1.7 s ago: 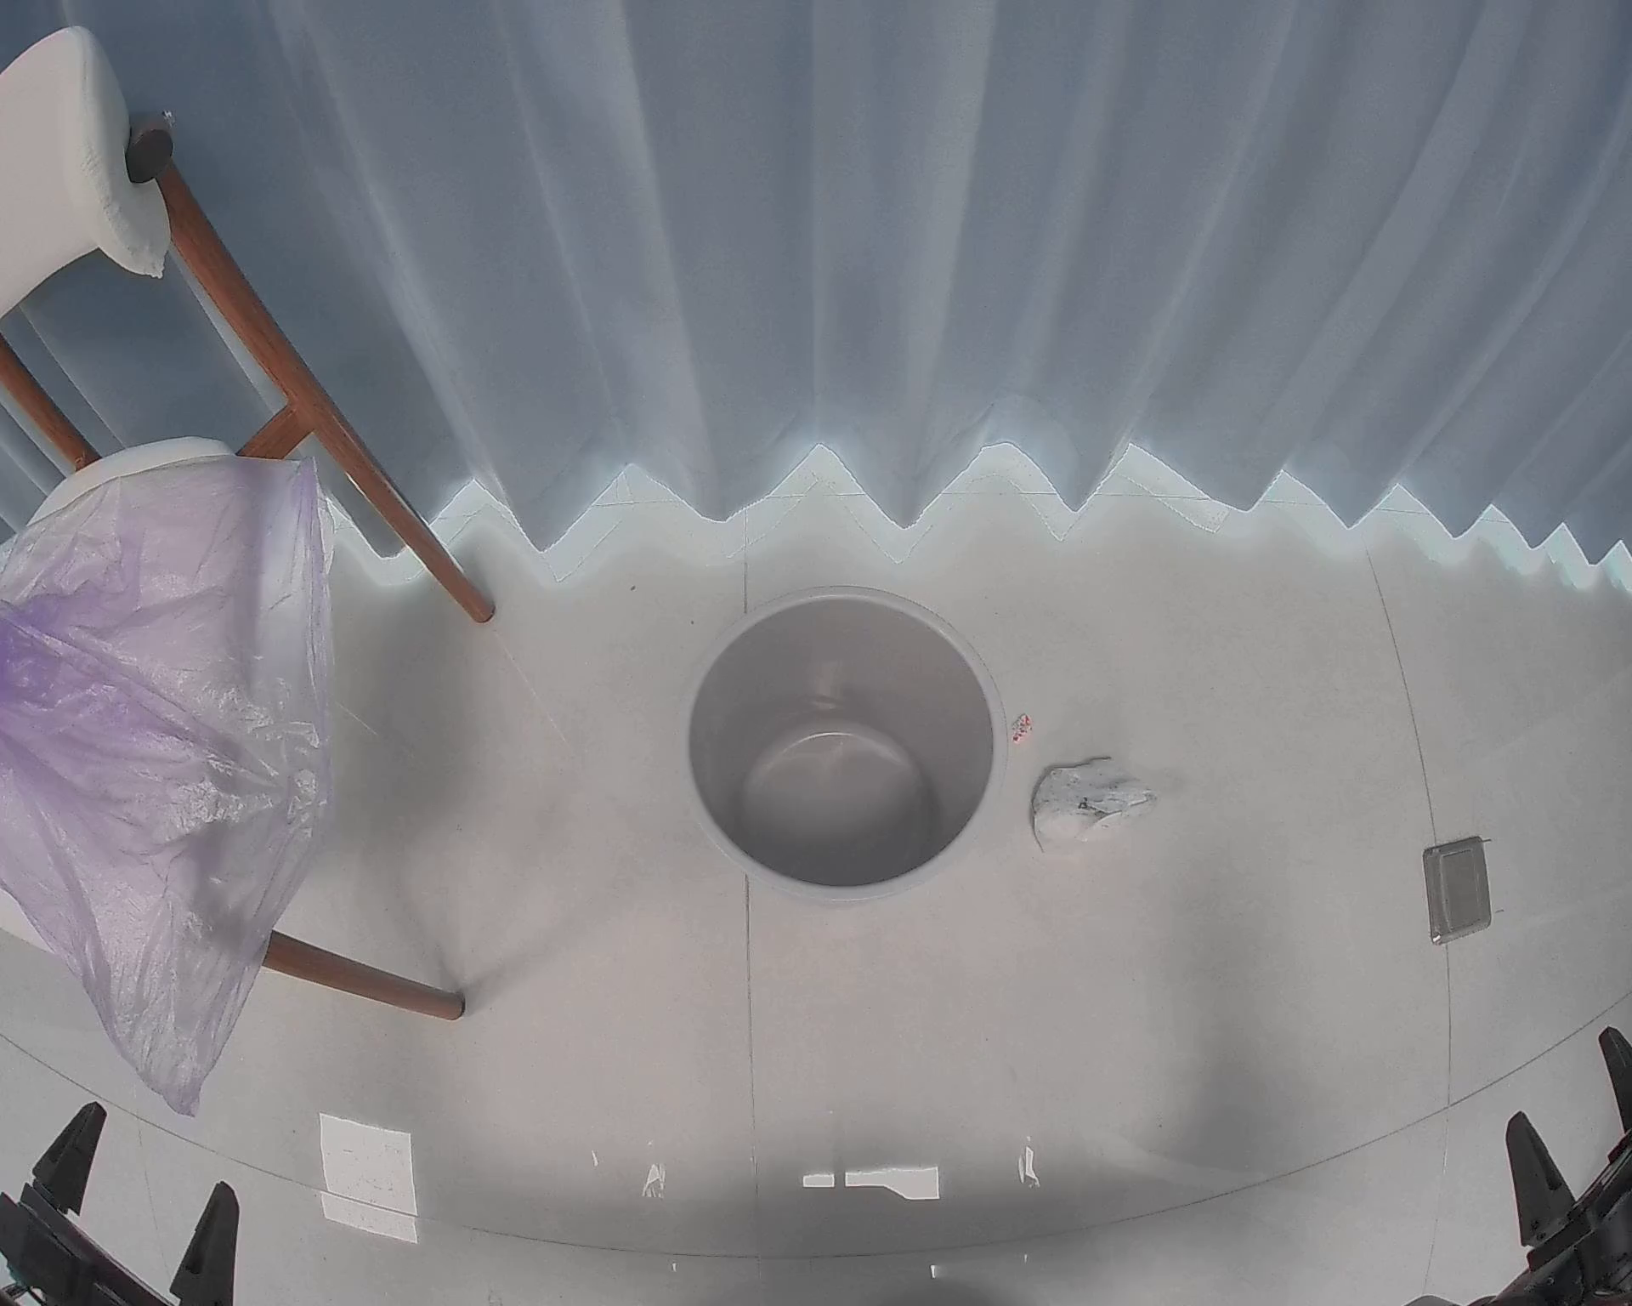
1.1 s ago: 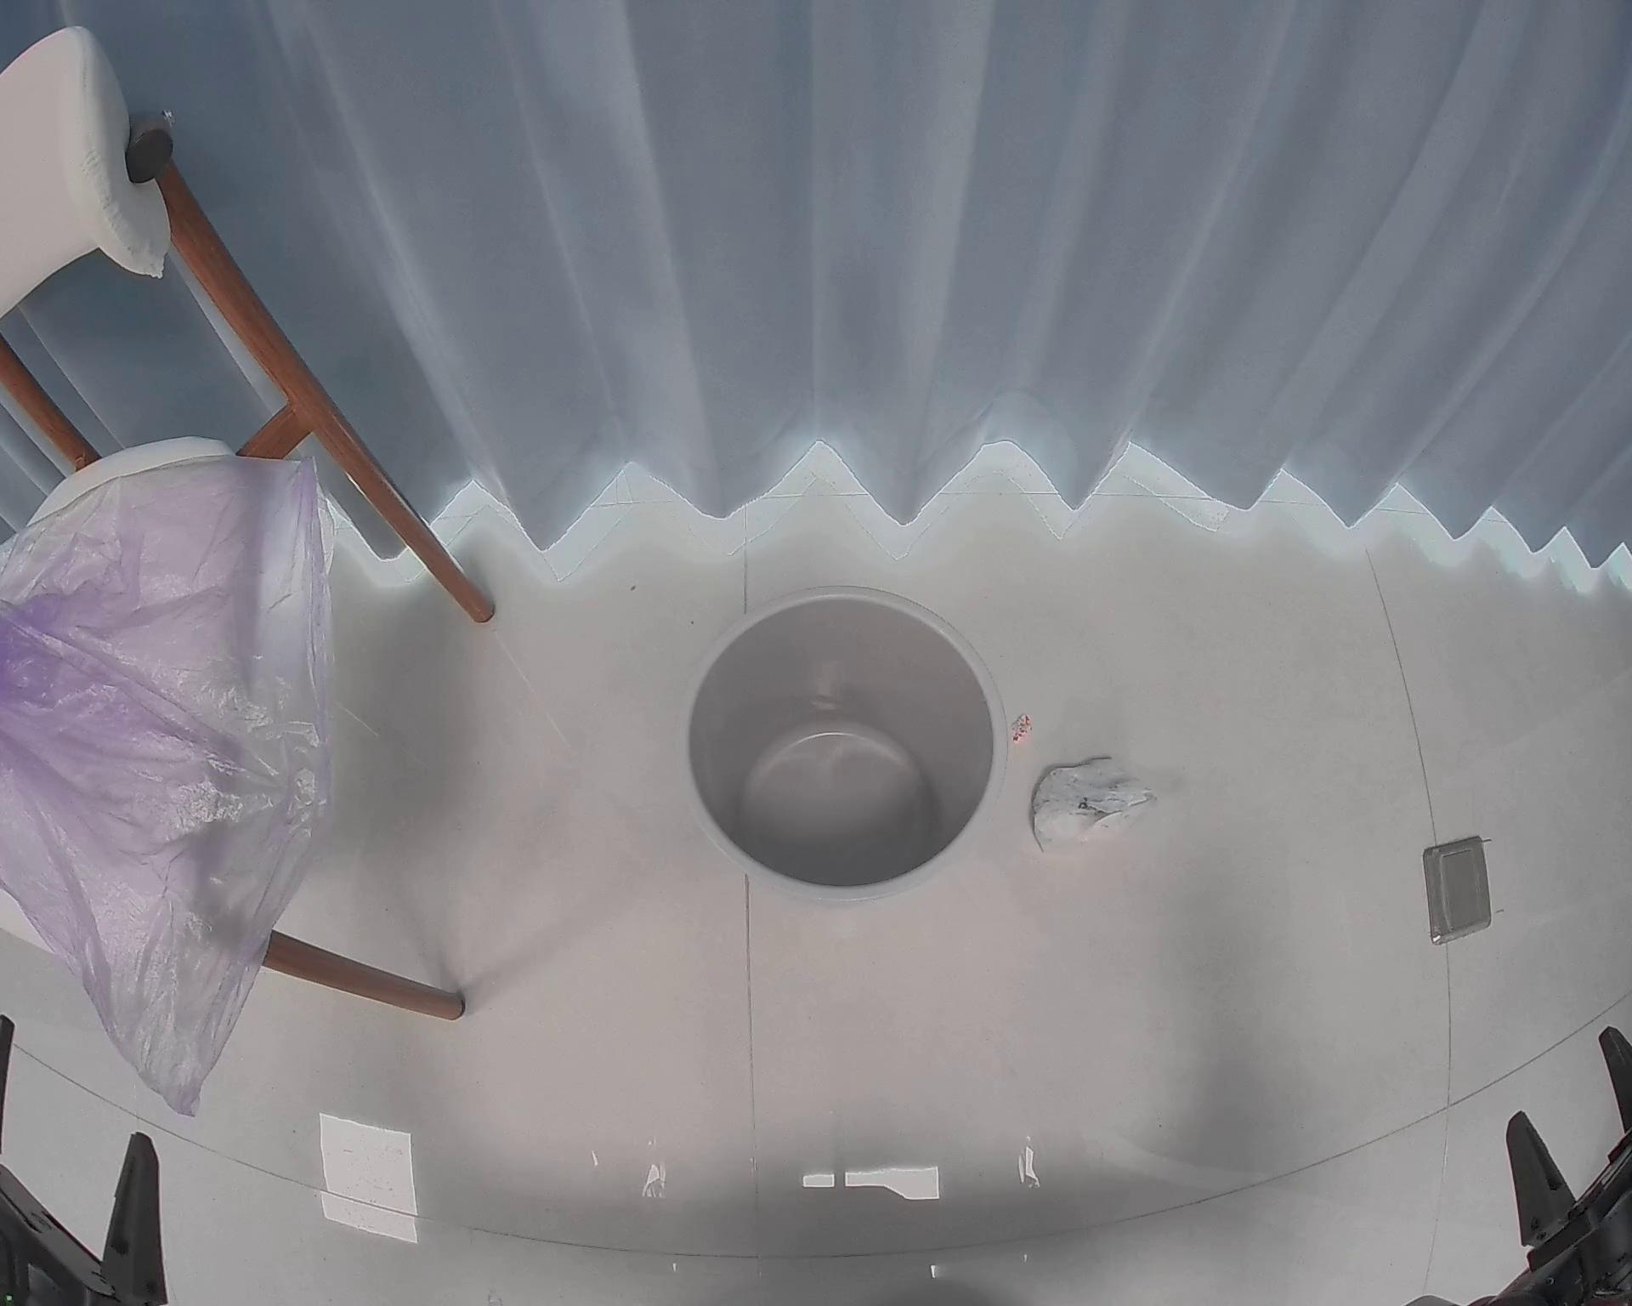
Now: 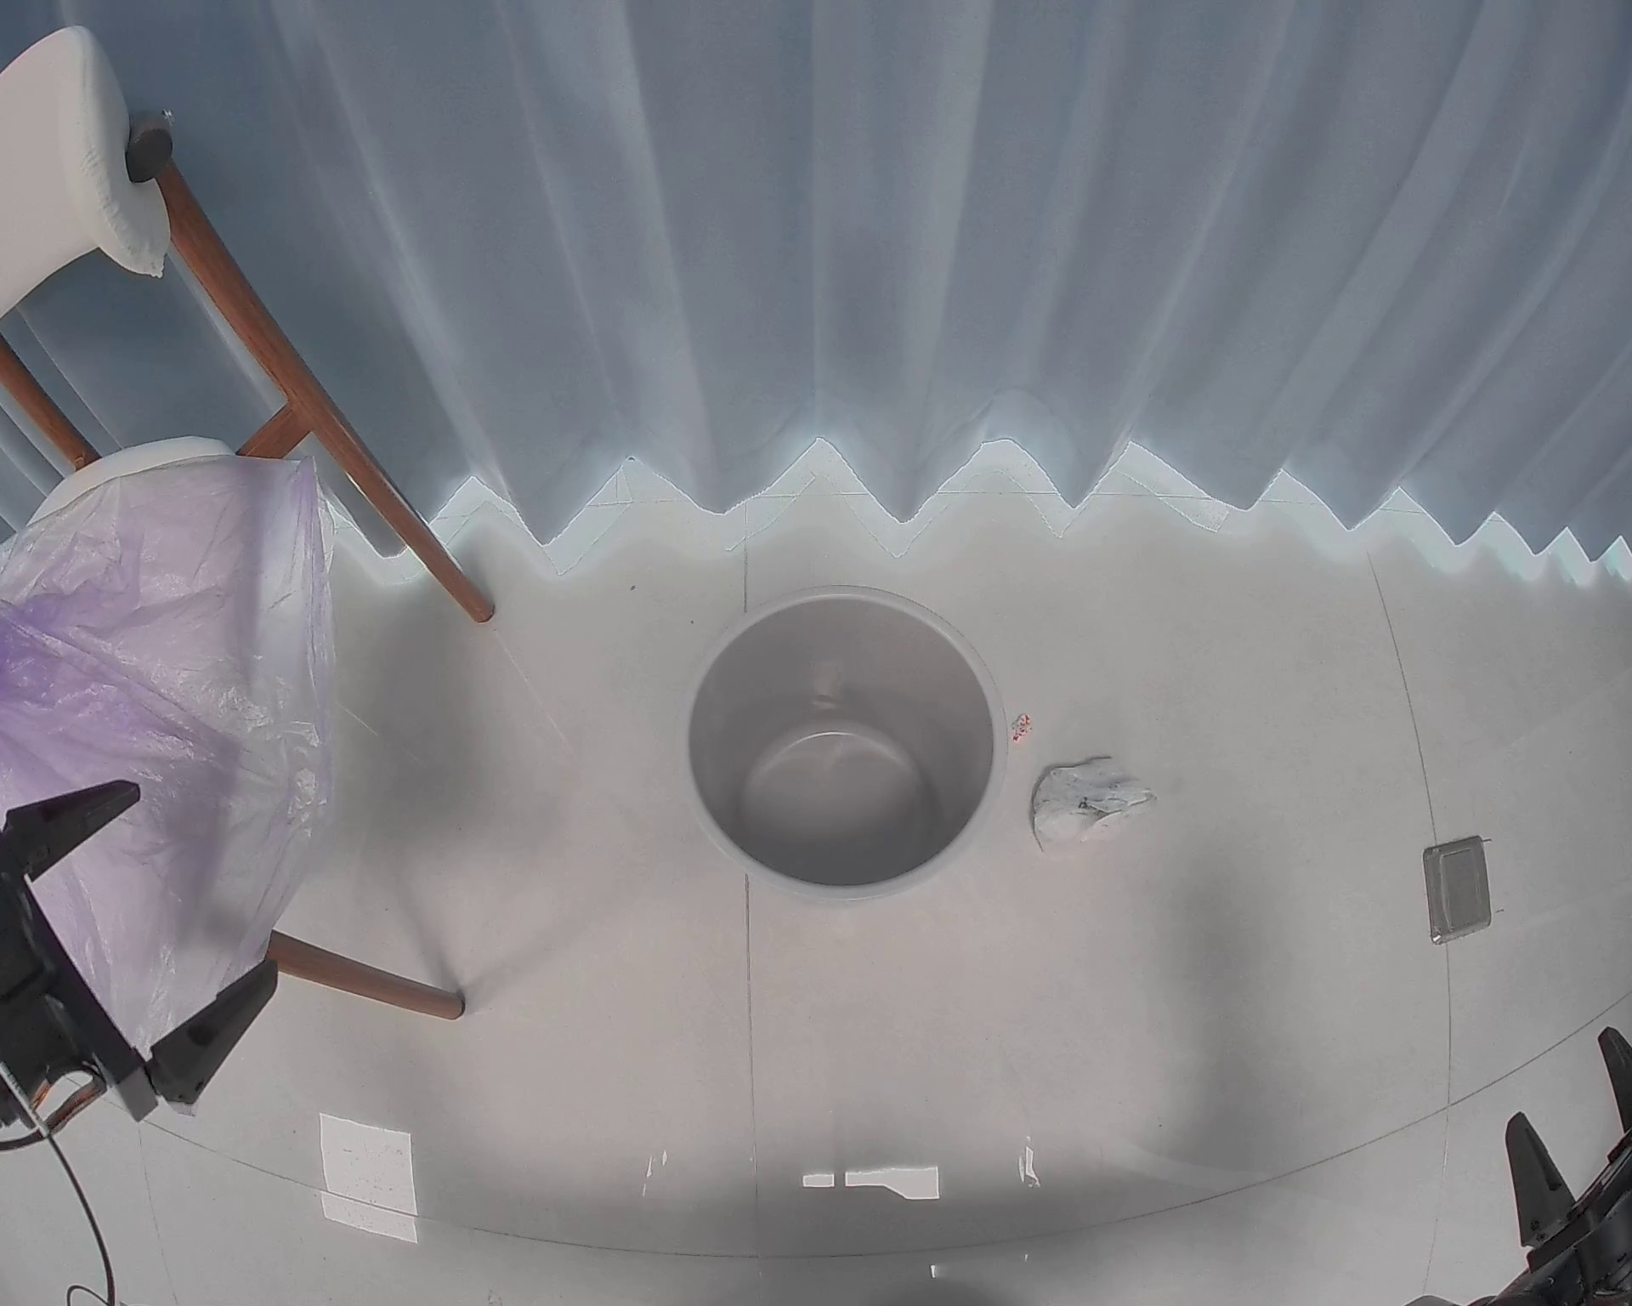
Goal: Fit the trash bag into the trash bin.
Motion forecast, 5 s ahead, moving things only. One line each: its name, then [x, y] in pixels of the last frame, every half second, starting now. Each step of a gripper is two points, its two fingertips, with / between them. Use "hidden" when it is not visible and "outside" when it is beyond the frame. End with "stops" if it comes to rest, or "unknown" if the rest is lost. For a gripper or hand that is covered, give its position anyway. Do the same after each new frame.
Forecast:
purple trash bag: [148, 745] [148, 745] [148, 745] [148, 745] [147, 743] [144, 736] [141, 728] [159, 738] [219, 746] [313, 722] [485, 665]
robot's left gripper: [140, 794]/[270, 964] [142, 753]/[274, 892] [178, 706]/[307, 832] [222, 701]/[336, 835] [250, 683]/[350, 820] [219, 684]/[312, 818] [239, 731]/[250, 746] [240, 689]/[246, 695] [268, 645]/[276, 650] [260, 445]/[267, 445] [462, 336]/[470, 334]

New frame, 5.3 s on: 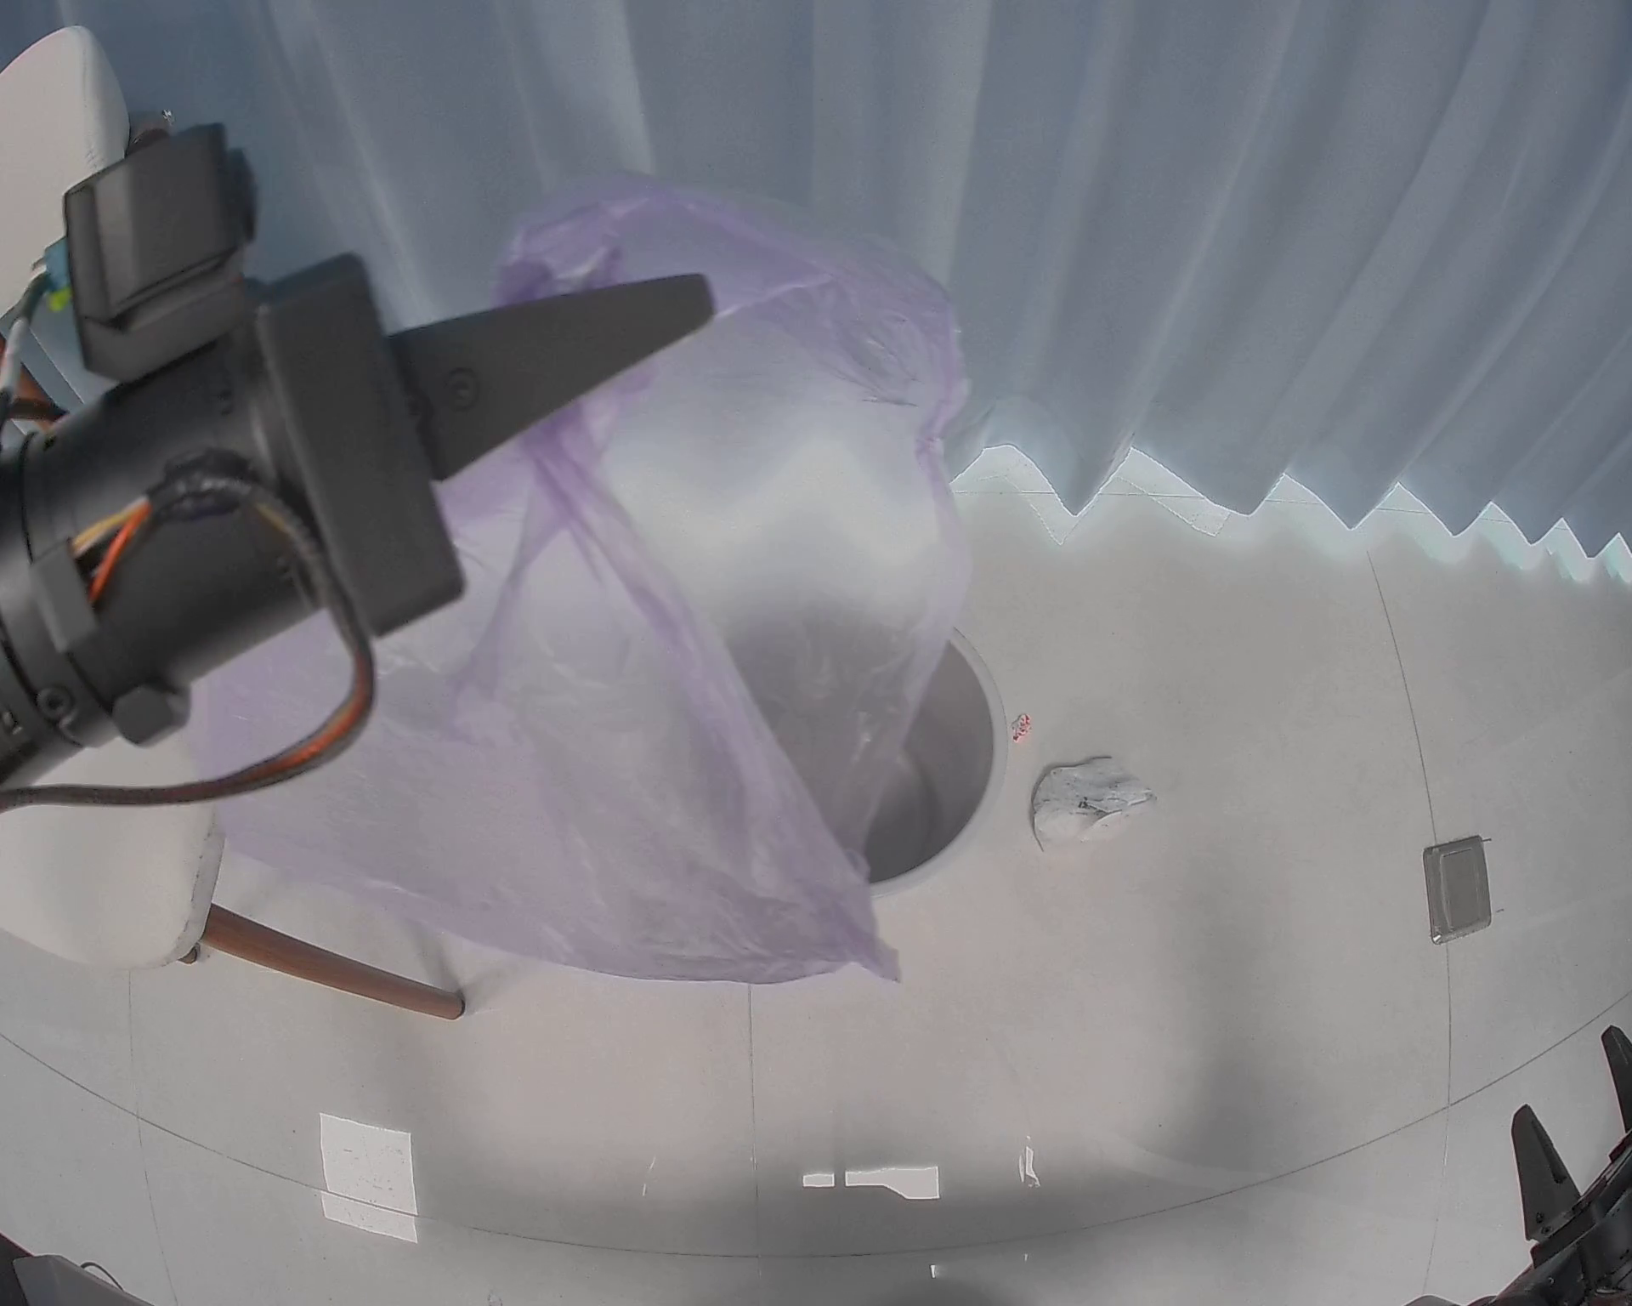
purple trash bag: [635, 638] [825, 634] [1015, 630] [964, 643] [941, 678] [946, 720] [951, 762] [956, 803] [943, 821] [890, 890] [895, 895]
robot's left gripper: [702, 305]/[713, 302] [942, 286]/[955, 284] [803, 462]/[812, 462] [717, 472]/[726, 471] [712, 546]/[719, 547] [711, 594]/[719, 595] [653, 763]/[661, 765] [774, 778]/[782, 781] [763, 772]/[770, 775] [669, 913]/[676, 916] [697, 886]/[704, 889]

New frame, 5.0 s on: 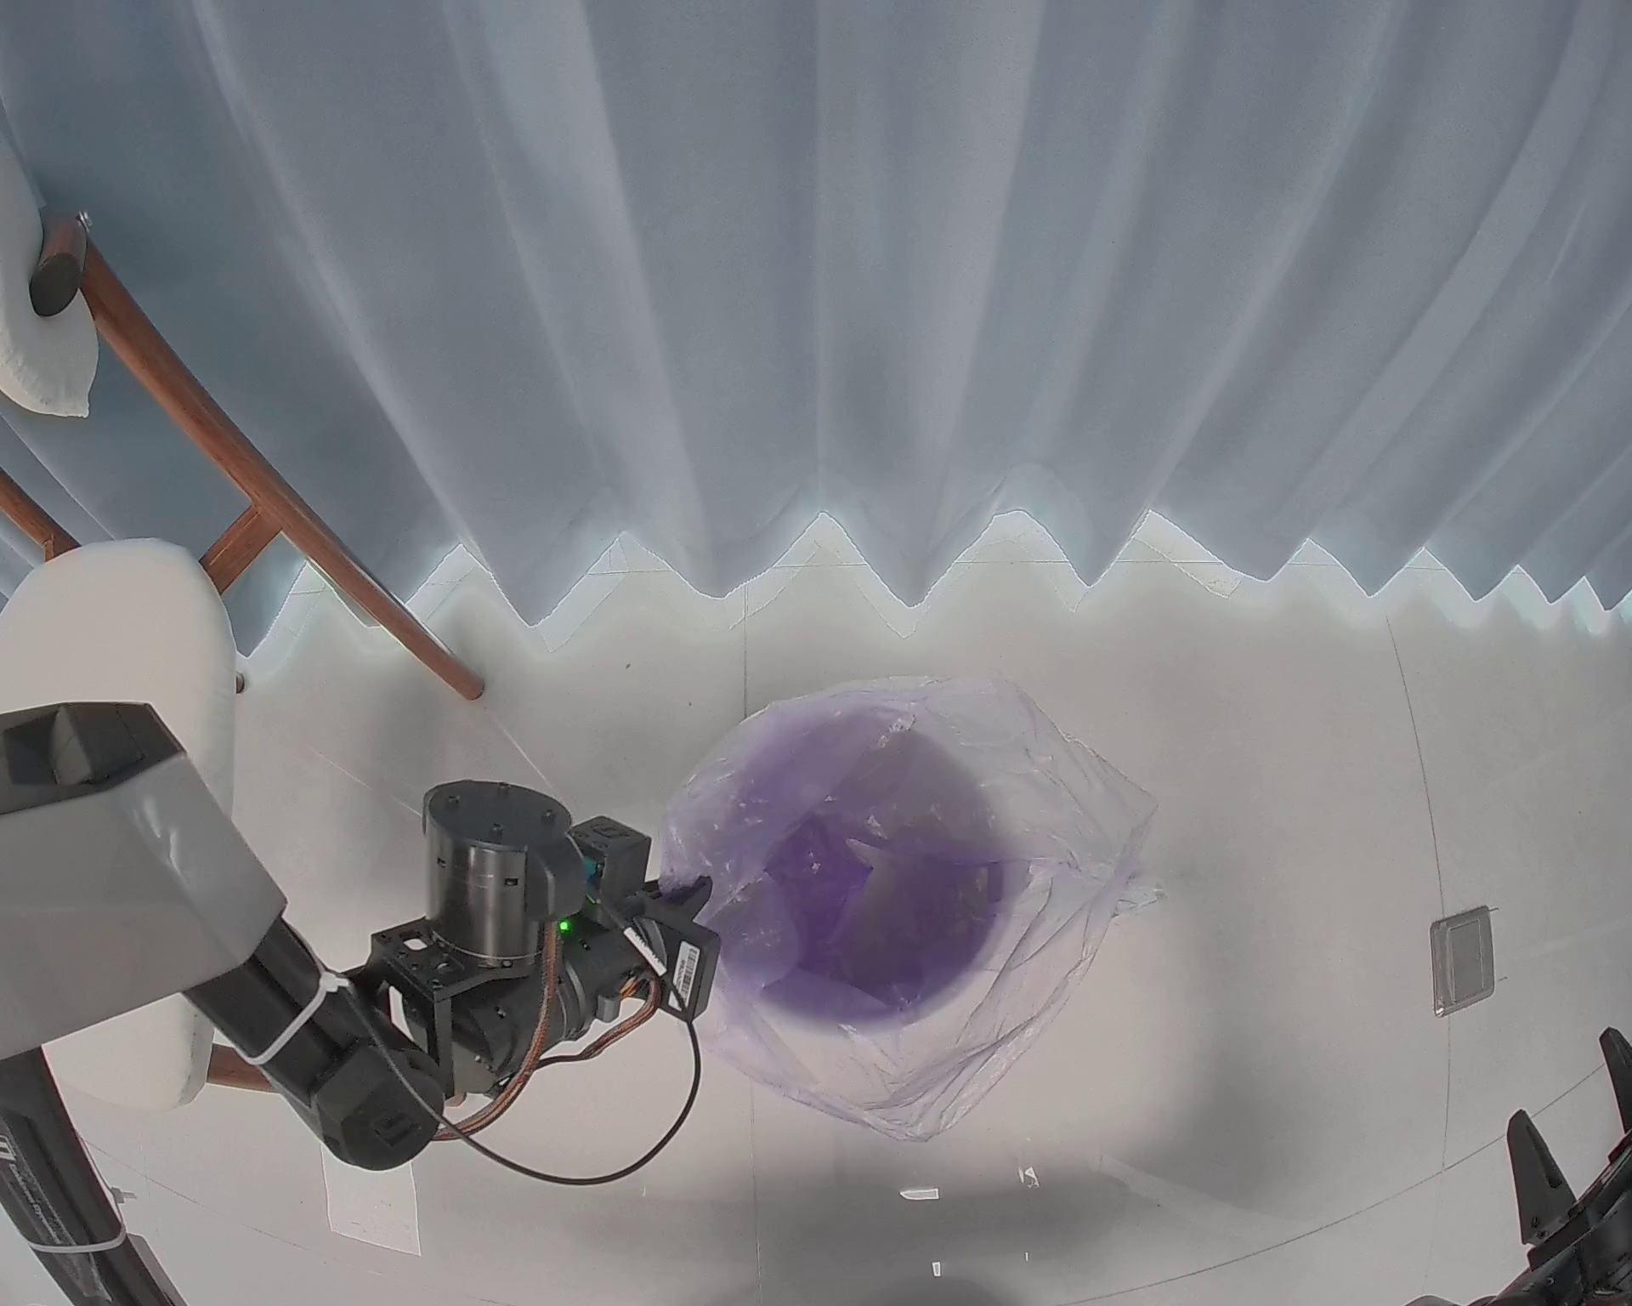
purple trash bag: [895, 895] [898, 875] [908, 880] [905, 883] [896, 883] [893, 885] [896, 892] [905, 903] [905, 903] [908, 875] [880, 803]
robot's left gripper: [697, 886]/[704, 889] [691, 833]/[698, 836] [735, 809]/[742, 811] [737, 812]/[743, 814] [719, 818]/[726, 821] [699, 827]/[706, 830] [708, 845]/[715, 848] [742, 865]/[749, 869] [740, 859]/[747, 861] [763, 785]/[770, 786] [661, 716]/[668, 716]
robot's right gripper: [1514, 1124]/[1598, 1045] [1510, 1128]/[1595, 1046] [1512, 1127]/[1597, 1045] [1563, 1075]/[1629, 993] [1478, 1025]/[1510, 989] [1302, 1099]/[1365, 1058] [1190, 975]/[1266, 956] [1083, 923]/[1168, 926] [1066, 882]/[1123, 887] [1078, 837]/[1083, 838] [1087, 745]/[1092, 746]

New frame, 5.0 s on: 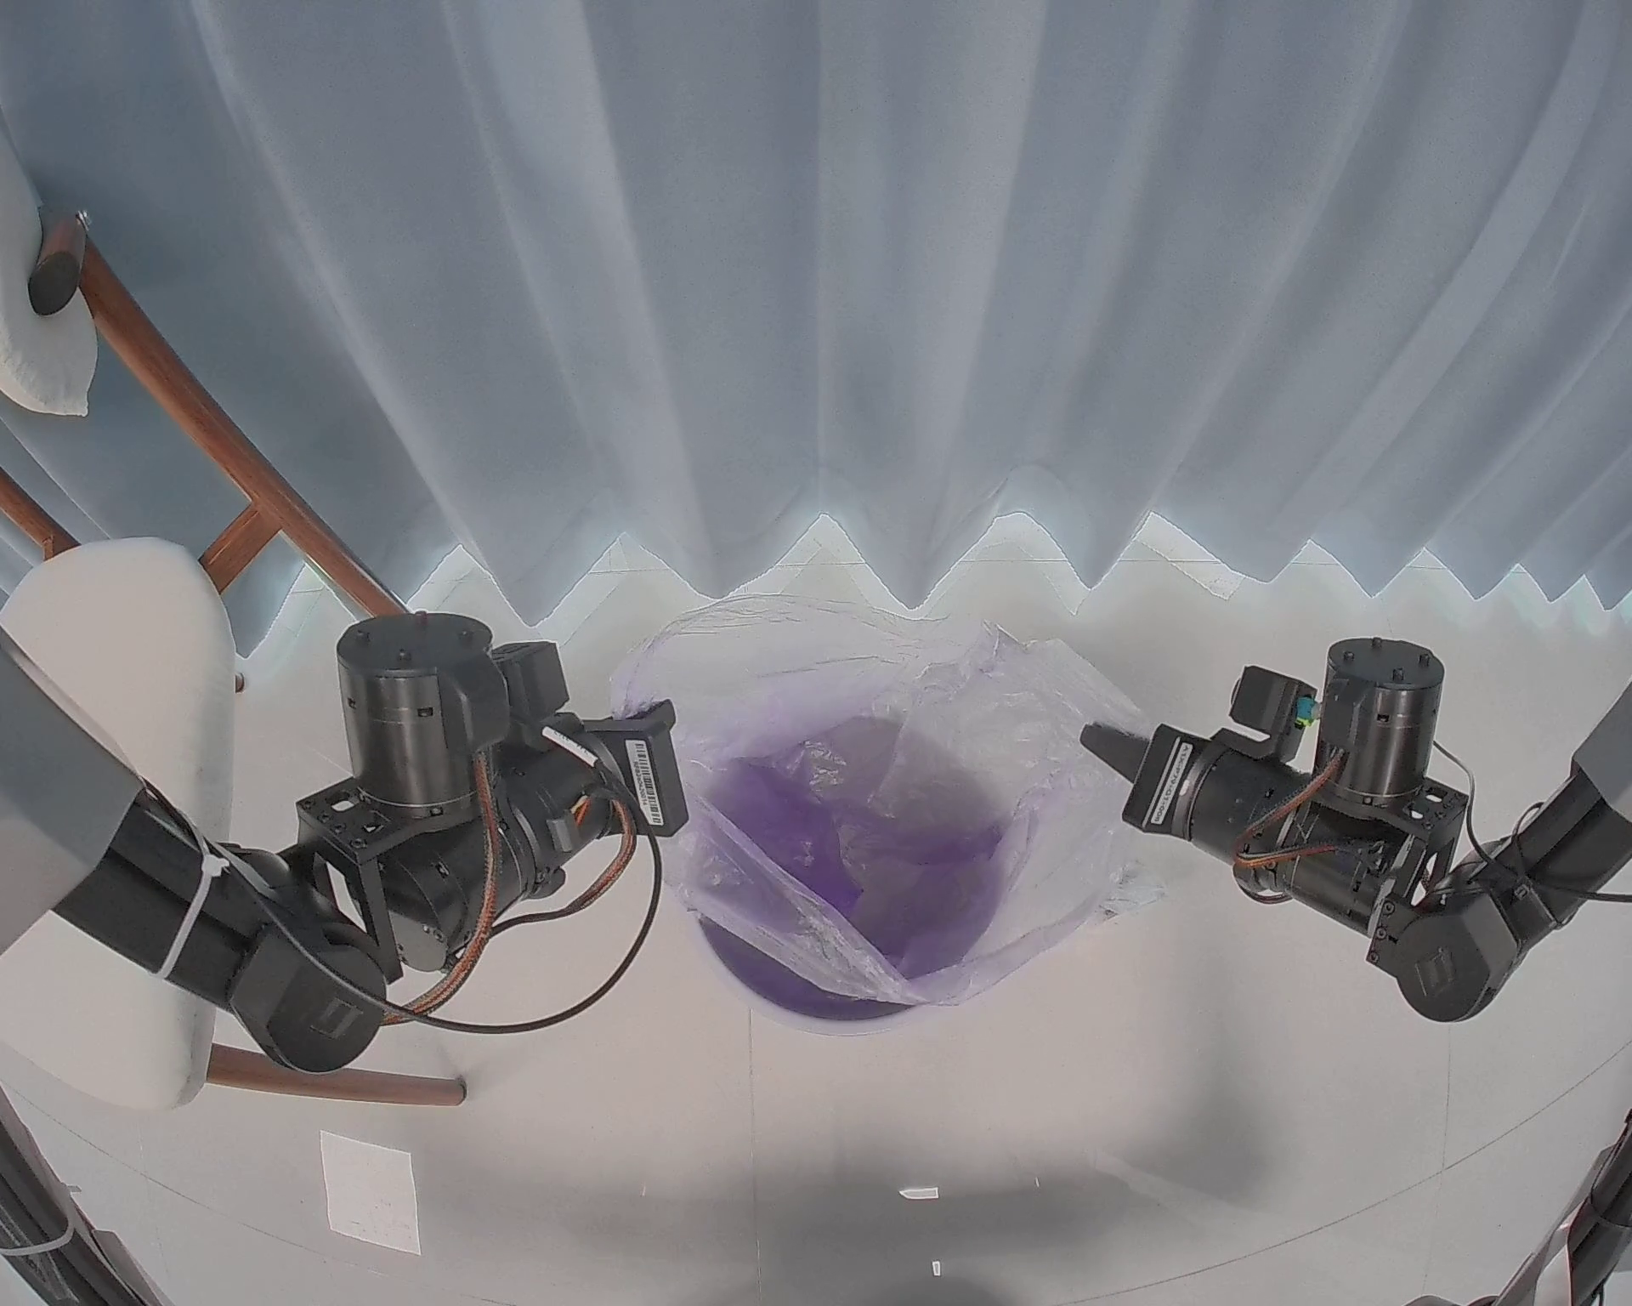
purple trash bag: [880, 803] [855, 792] [836, 800] [832, 822] [831, 843] stops
robot's left gripper: [661, 716]/[668, 716] [618, 695]/[624, 694] [600, 741]/[606, 741] [596, 842]/[602, 842] [594, 899]/[599, 899] [548, 872]/[658, 868] [532, 900]/[652, 878] [599, 1049]/[660, 936] [649, 996]/[682, 864] [695, 963]/[726, 832] [716, 912]/[724, 879]
robot's right gripper: [1087, 745]/[1092, 746] [1091, 708]/[1096, 709] [1058, 712]/[1063, 713] [1061, 761]/[1066, 763] [1081, 836]/[1086, 837] [1061, 786]/[1144, 808] [1082, 858]/[1162, 899] [1021, 914]/[1101, 970] [956, 889]/[1033, 961] [940, 851]/[1015, 931] [975, 875]/[993, 897]

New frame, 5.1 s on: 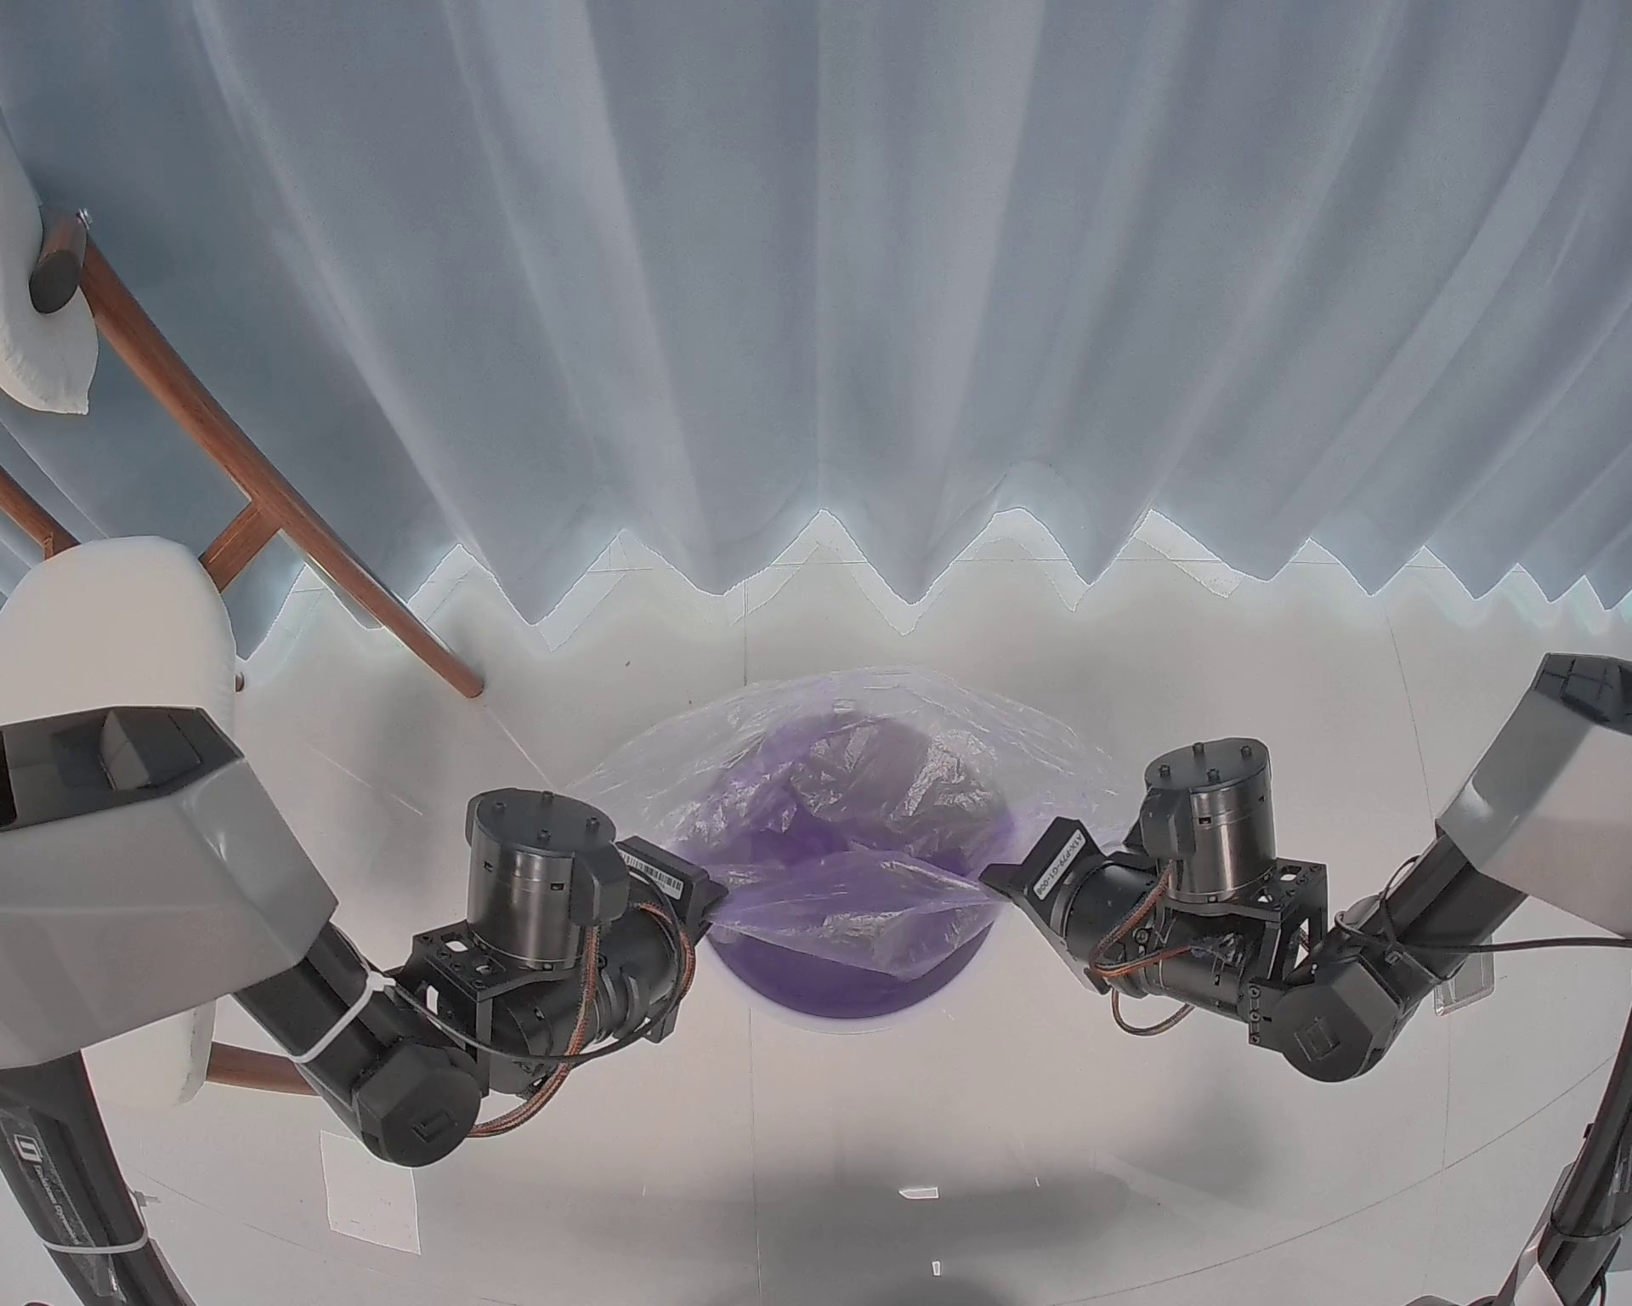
purple trash bag: [839, 839] [844, 883] [846, 915] stops
robot's left gripper: [719, 902]/[722, 893] [739, 1055]/[743, 1051] [734, 1100]/[739, 1098] [731, 1068]/[737, 1067] [682, 1081]/[807, 1065] [677, 1151]/[822, 1167] [661, 1105]/[814, 1132] [587, 1055]/[732, 1055] [691, 1081]/[805, 1170] [681, 1064]/[761, 1172] [613, 1011]/[644, 1052]
robot's right gripper: [985, 885]/[990, 891] [1021, 979]/[1027, 982] [1020, 1037]/[1026, 1038] [1008, 998]/[1013, 999] [995, 1006]/[1085, 1031] [1056, 1044]/[1148, 1053] [1138, 941]/[1216, 960] [1178, 892]/[1253, 911] [1182, 887]/[1258, 906] [1153, 923]/[1229, 940] [1154, 920]/[1231, 939]

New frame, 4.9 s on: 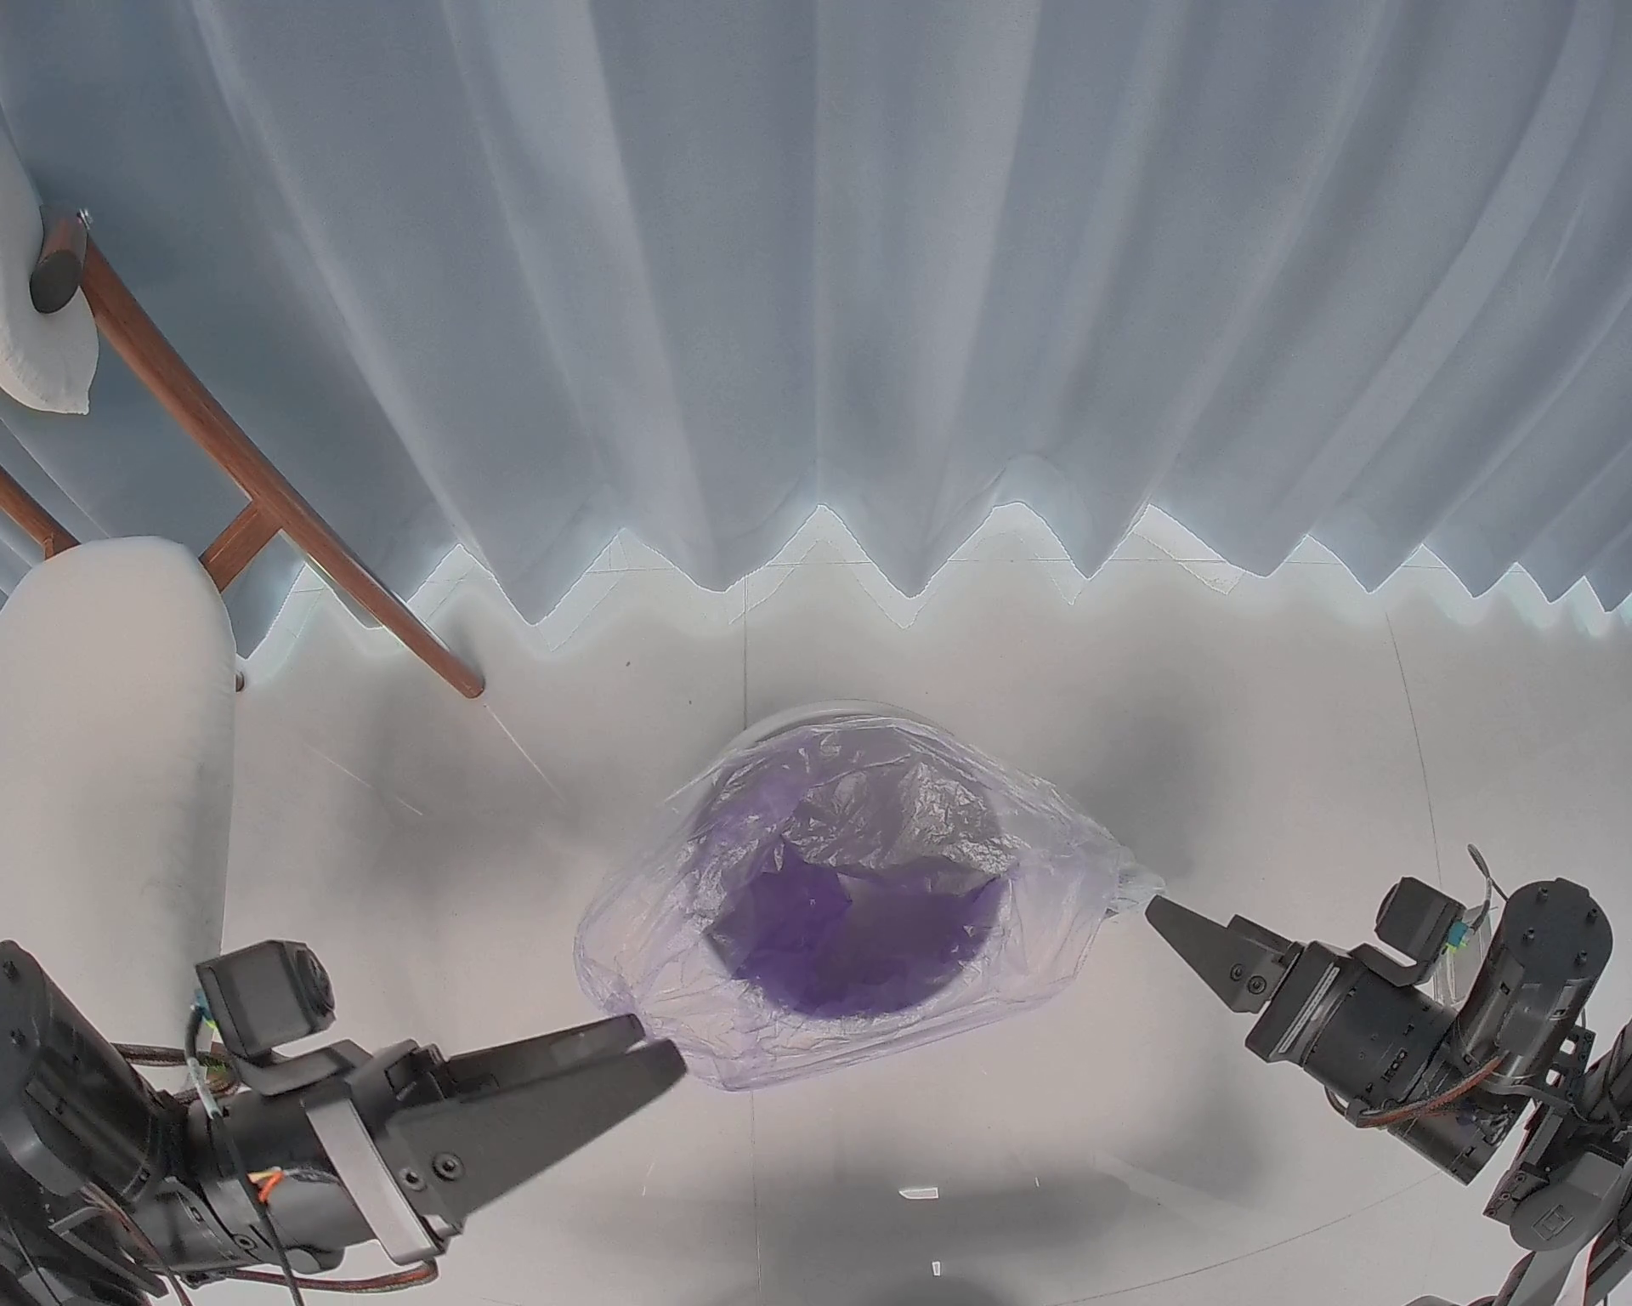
purple trash bag: [849, 906] [849, 964] [849, 1031] [849, 1031] [849, 1031] [845, 1023] [841, 1015] [836, 1008] [841, 1004] [844, 998] [844, 986]
robot's left gripper: [634, 1028]/[670, 1068] [602, 1015]/[636, 1070] [628, 1133]/[706, 1199] [579, 1064]/[687, 1147] [646, 893]/[772, 960] [665, 858]/[780, 913] [694, 878]/[700, 881] [696, 841]/[701, 843] [735, 837]/[741, 839] stops
robot's right gripper: [1153, 921]/[1229, 939] [1158, 917]/[1235, 937] [1158, 944]/[1244, 961] [1159, 934]/[1248, 950] [1153, 926]/[1243, 945] [1151, 927]/[1238, 952] [1149, 931]/[1238, 956] [1081, 1017]/[1172, 971] [1022, 939]/[1120, 898] [984, 925]/[1076, 893] [1026, 891]/[1031, 890]

